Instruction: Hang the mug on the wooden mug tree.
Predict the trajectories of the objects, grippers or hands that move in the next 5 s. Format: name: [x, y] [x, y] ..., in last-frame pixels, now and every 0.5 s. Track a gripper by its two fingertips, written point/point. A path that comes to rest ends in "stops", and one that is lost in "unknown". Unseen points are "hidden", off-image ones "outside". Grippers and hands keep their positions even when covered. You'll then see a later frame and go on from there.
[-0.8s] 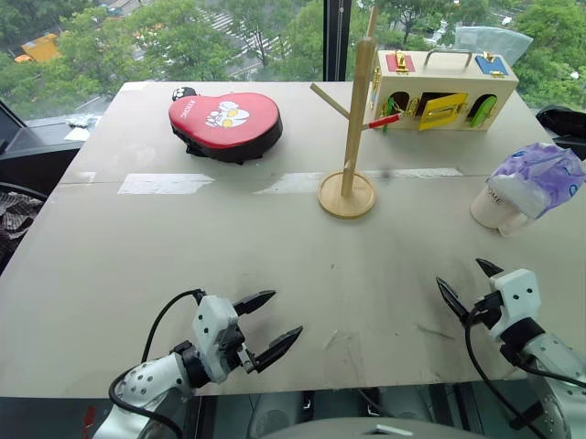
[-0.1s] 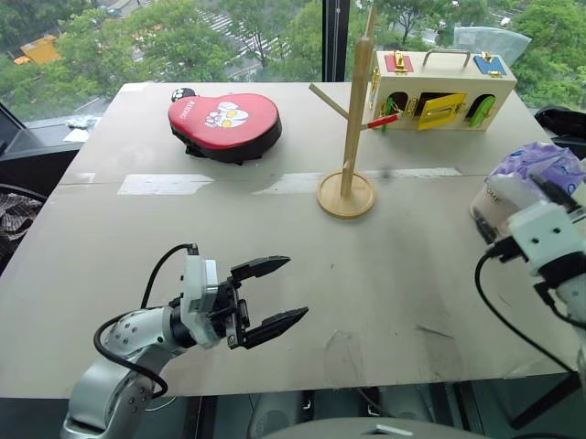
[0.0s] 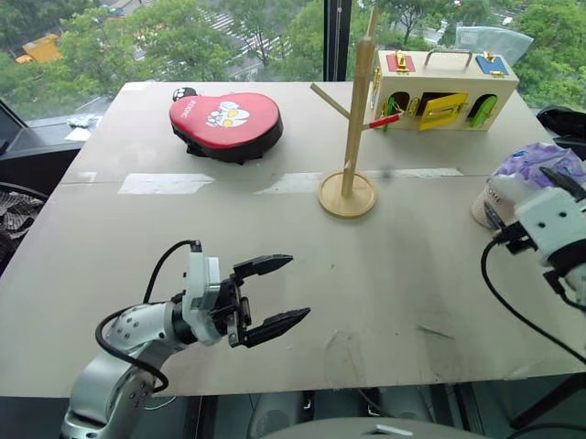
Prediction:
pale pink mug: [506, 200] [506, 200] [506, 200] [506, 200] [506, 200] [507, 198] [507, 196] [474, 168] [420, 147] [379, 150] [365, 155]
purple tissue pack: [537, 179] hidden hidden [580, 249] [580, 249] [580, 249] [580, 249] [580, 249] hidden hidden hidden
left gripper: [294, 257]/[310, 308] [301, 252]/[316, 304] [307, 247]/[322, 301] [321, 240]/[332, 295] [326, 238]/[336, 294] [324, 238]/[336, 292] [320, 239]/[334, 291] [289, 227]/[312, 271] [264, 225]/[292, 262] [253, 228]/[283, 265] [249, 224]/[279, 262]
right gripper: [483, 201]/[539, 167] outside outside outside [506, 241]/[559, 233] [511, 225]/[551, 220] [518, 209]/[537, 207] [496, 173]/[501, 168] [443, 137]/[445, 129] [398, 132]/[400, 124] [382, 142]/[381, 124]

